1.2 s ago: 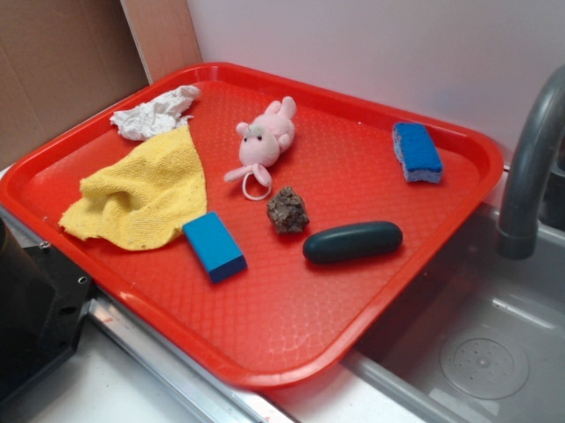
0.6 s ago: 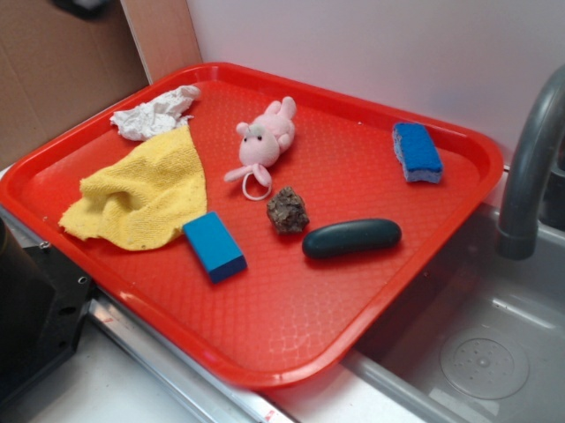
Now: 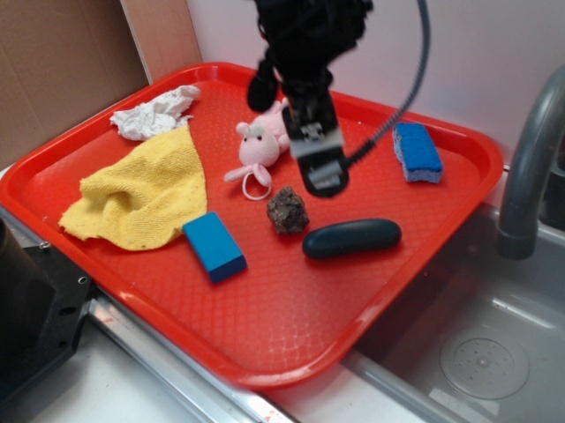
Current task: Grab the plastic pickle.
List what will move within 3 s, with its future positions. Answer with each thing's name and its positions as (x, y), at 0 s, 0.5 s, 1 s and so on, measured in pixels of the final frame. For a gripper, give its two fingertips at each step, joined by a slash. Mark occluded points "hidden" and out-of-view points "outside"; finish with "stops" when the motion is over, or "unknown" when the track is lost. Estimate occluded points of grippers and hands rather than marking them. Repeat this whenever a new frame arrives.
dark green plastic pickle: (351, 238) (351, 243) (344, 247) (290, 177) (178, 78) (62, 17) (84, 4)
brown rock: (287, 211) (285, 211) (278, 212) (268, 213) (260, 214) stops
robot's right gripper: (326, 127)/(338, 182) (359, 216)/(377, 273) (336, 256)/(350, 307) (305, 233)/(316, 268) (140, 81)/(168, 99) (54, 21)/(90, 31) (86, 4)/(120, 15)

